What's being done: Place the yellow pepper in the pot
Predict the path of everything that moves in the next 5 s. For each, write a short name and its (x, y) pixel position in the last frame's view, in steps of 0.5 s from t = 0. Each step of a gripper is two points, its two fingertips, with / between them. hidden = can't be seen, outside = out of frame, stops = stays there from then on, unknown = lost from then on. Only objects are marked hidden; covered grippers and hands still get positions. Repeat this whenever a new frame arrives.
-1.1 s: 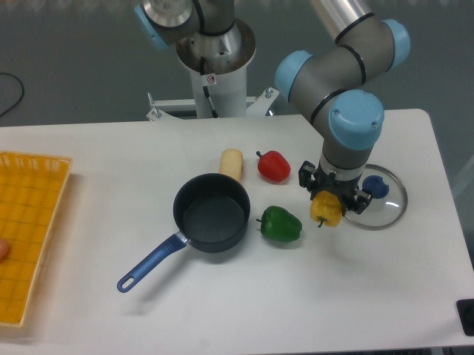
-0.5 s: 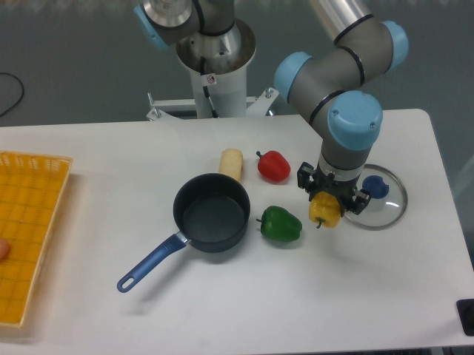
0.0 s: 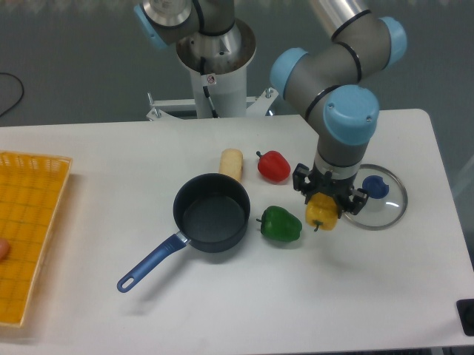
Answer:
yellow bell pepper: (321, 212) (279, 220) (240, 220) (222, 216) (215, 212) stops
gripper: (337, 213)/(313, 203) (294, 225)/(270, 216) (247, 223)/(225, 213) (230, 217)/(209, 206) (221, 215)/(201, 204) (223, 212)/(203, 201) (221, 214)/(202, 203) (221, 214)/(201, 202) (220, 216)/(200, 204) stops

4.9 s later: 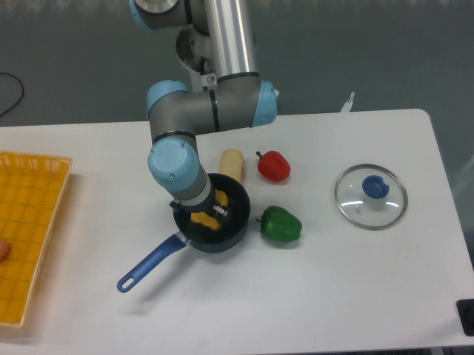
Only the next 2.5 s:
yellow bell pepper: (209, 212) (221, 214) stops
gripper: (220, 217)/(200, 205) (227, 219)/(196, 200) (233, 227)/(200, 208) (262, 227)/(226, 207) (279, 218)/(243, 196) (300, 203)/(265, 178)

